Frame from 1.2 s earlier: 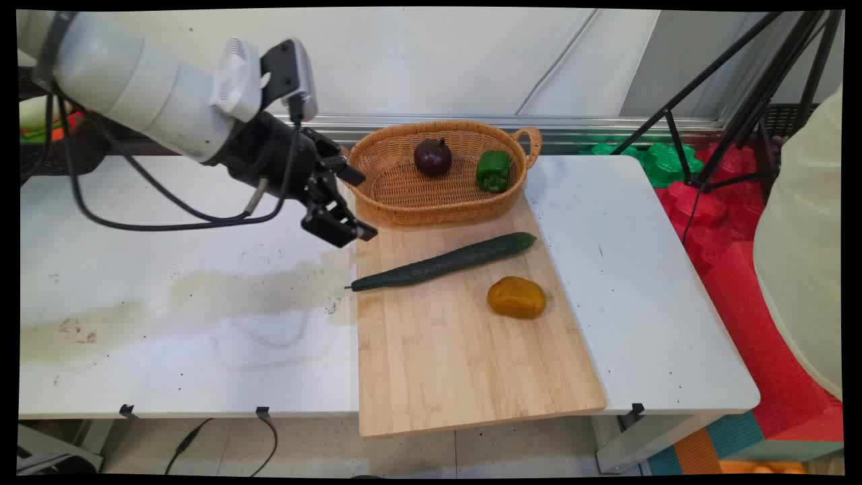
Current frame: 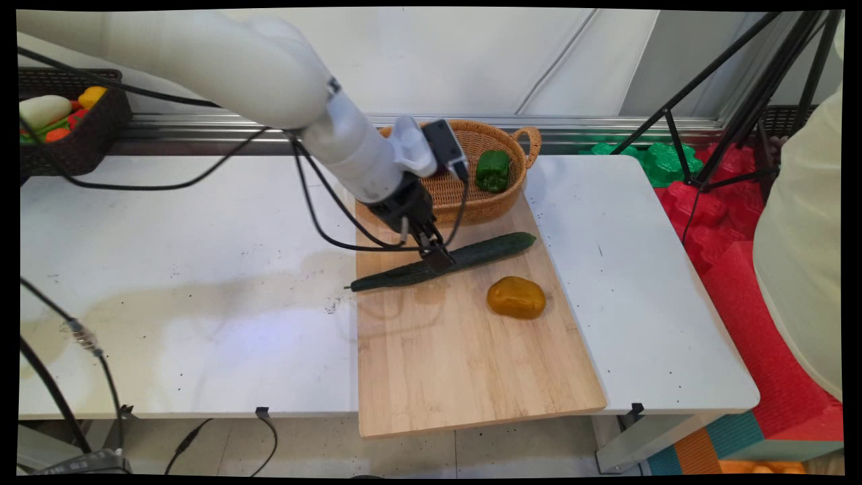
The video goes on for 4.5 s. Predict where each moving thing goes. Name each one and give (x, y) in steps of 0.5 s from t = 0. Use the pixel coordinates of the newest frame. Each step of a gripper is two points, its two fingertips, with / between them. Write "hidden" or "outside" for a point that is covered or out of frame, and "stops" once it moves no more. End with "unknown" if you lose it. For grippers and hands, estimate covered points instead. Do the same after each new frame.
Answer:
dark green cucumber: (444, 263) (445, 261) (446, 259) (446, 254) (434, 198) (415, 169) (393, 149) (372, 129) (387, 141) (399, 151)
black robot gripper: (439, 249)/(446, 269) (441, 249)/(448, 269) (443, 249)/(449, 269) (444, 246)/(450, 266) (430, 189)/(439, 208) (411, 159)/(423, 176) (390, 139)/(405, 153) (369, 119)/(386, 130) (384, 130)/(402, 141) (396, 139)/(414, 150)

